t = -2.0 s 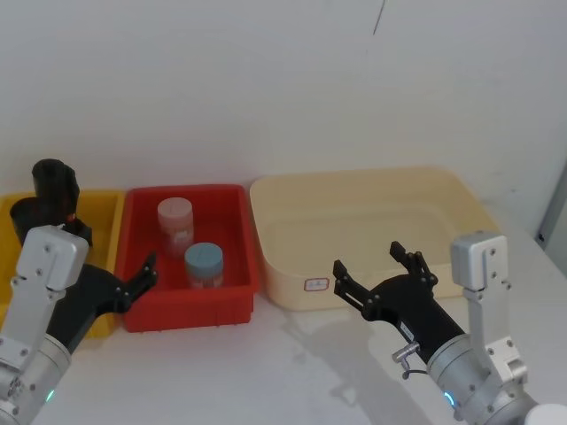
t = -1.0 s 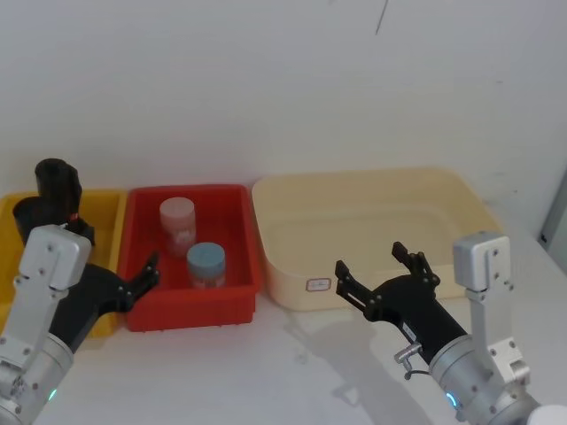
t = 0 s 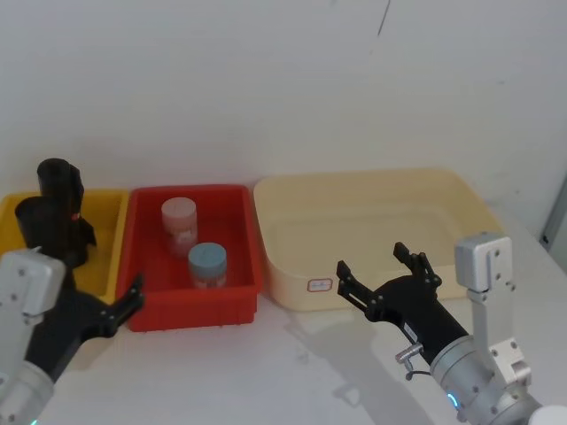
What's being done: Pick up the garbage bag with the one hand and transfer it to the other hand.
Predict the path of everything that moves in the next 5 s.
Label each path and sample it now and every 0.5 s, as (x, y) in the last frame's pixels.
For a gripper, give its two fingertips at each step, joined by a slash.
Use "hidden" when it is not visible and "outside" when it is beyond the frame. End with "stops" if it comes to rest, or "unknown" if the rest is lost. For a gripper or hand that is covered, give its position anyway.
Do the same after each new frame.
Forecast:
black garbage bag roll: (44, 251) (44, 251) (44, 251) (44, 251) (44, 251) (44, 251) (38, 233) (32, 216) (27, 198) (89, 203) (150, 204)
left gripper: (66, 259)/(140, 277) (24, 259)/(93, 275) (0, 244)/(65, 260) (5, 229)/(62, 248) (18, 226)/(63, 248) (30, 223)/(64, 249) (25, 208)/(58, 233) (19, 192)/(53, 216) (14, 177)/(48, 200) (83, 172)/(113, 190) (147, 166)/(175, 183)
right gripper: (342, 265)/(400, 246) (342, 265)/(400, 246) (342, 265)/(399, 246) (341, 265)/(397, 246) (340, 265)/(396, 246) (338, 265)/(395, 246) (324, 261)/(378, 237) (309, 257)/(360, 228) (294, 253)/(343, 219) (276, 269)/(317, 224) (263, 281)/(299, 231)

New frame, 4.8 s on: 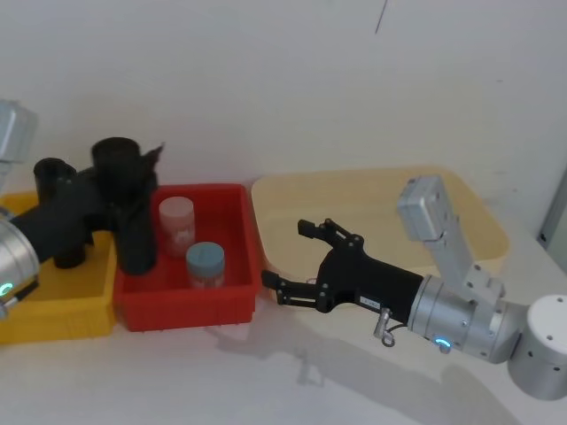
black garbage bag roll: (127, 205) (184, 202) (220, 202) (241, 209) (246, 215) (246, 219) (250, 212) (270, 196) (295, 181) (316, 174) (317, 199)
left gripper: (124, 168)/(152, 184) (181, 164)/(208, 181) (216, 163)/(243, 181) (237, 169)/(265, 186) (245, 173)/(272, 190) (247, 173)/(275, 191) (236, 171)/(272, 195) (203, 162)/(246, 185) (149, 146)/(197, 156) (106, 157)/(158, 162) (88, 183)/(143, 186)
right gripper: (266, 278)/(302, 228) (258, 285)/(294, 236) (251, 283)/(287, 235) (236, 271)/(273, 226) (224, 259)/(261, 221) (216, 251)/(250, 220) (220, 241)/(247, 215) (239, 223)/(263, 200) (266, 206)/(290, 185) (289, 190)/(317, 172) (297, 186)/(336, 168)

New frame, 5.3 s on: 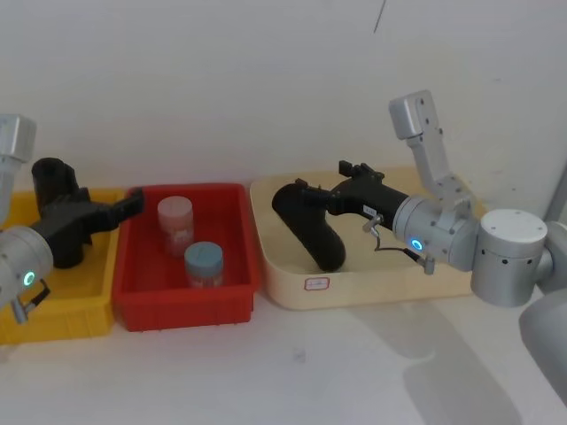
black garbage bag roll: (309, 227) (312, 225) (311, 243) (320, 251) (315, 251) (315, 251) hidden hidden hidden (315, 251) (315, 251)
right gripper: (299, 187)/(342, 166) (299, 187)/(344, 167) (293, 170)/(337, 151) (265, 171)/(307, 144) (226, 217)/(264, 179) (199, 255)/(236, 214) (188, 263)/(224, 226) (182, 262)/(217, 225) (186, 268)/(220, 232) (184, 268)/(214, 236) (182, 253)/(207, 229)

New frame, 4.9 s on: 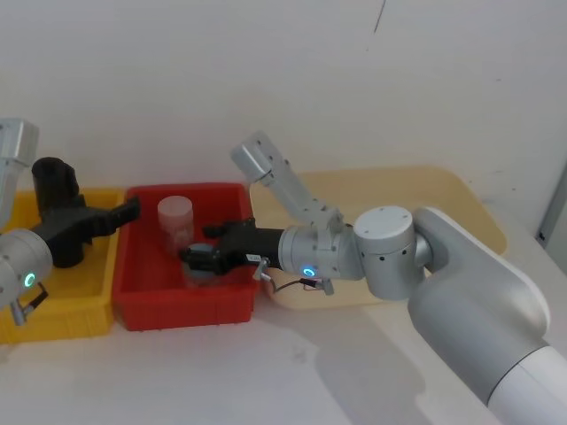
small jar with blue lid: (201, 267) (200, 267) (200, 267) (200, 267) (201, 267) (203, 267) (204, 266) (204, 264) (218, 231) (240, 178) (291, 192)
right gripper: (182, 255)/(206, 230) (183, 244)/(210, 224) (179, 252)/(207, 228) (174, 263)/(210, 228) (177, 267)/(211, 232) (179, 271)/(213, 234) (181, 271)/(214, 236) (185, 268)/(214, 238) (201, 229)/(228, 204) (224, 166)/(253, 146) (274, 153)/(309, 136)

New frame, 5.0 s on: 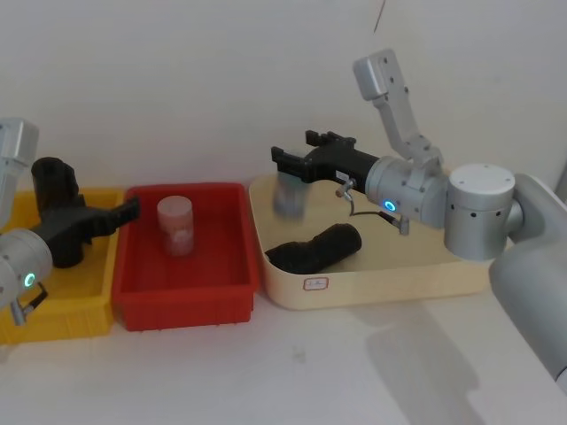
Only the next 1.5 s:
small jar with blue lid: (291, 192) (276, 219) stops
left gripper: (80, 199)/(136, 204) (80, 199)/(136, 204) (96, 191)/(150, 197) (113, 184)/(164, 190)
right gripper: (274, 153)/(309, 136) (281, 159)/(325, 139) (268, 194)/(310, 165) (255, 229)/(296, 191)

